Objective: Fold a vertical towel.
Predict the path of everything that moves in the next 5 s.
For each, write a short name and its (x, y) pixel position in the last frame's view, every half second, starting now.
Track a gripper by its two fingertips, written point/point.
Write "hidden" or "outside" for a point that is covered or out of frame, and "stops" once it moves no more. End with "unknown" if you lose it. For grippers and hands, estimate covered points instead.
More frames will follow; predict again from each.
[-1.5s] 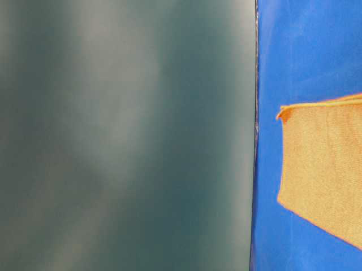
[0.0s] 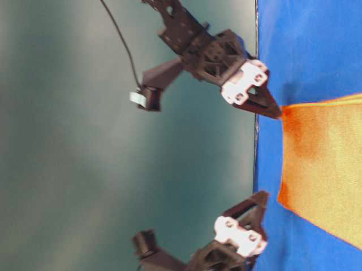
orange towel: (325, 165) (325, 165) (322, 163) (315, 162) (309, 163) (304, 164) (311, 166) (334, 167) stops
left gripper: (264, 192)/(268, 195) (287, 188)/(291, 192) (278, 188)/(281, 191) (260, 190)/(263, 193) (249, 198)/(252, 201) (237, 206)/(241, 209) (259, 214)/(263, 218) (328, 224)/(332, 228) (332, 225)/(340, 230) (309, 229)/(330, 238) (255, 246)/(268, 265)
right gripper: (277, 117)/(281, 114) (287, 119)/(290, 115) (275, 116)/(278, 113) (257, 115)/(260, 111) (247, 114)/(250, 111) (236, 114)/(239, 111) (253, 112)/(256, 108) (308, 106)/(312, 102) (321, 110)/(330, 105) (301, 109)/(323, 104) (238, 102)/(252, 93)

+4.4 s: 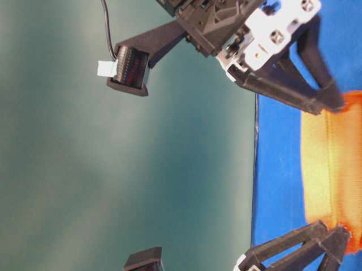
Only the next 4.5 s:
left gripper: (323, 224)/(346, 230) (255, 246)/(268, 265) outside outside outside outside outside outside outside outside
right gripper: (317, 111)/(342, 107) (238, 102)/(252, 93) outside outside outside outside outside outside outside outside

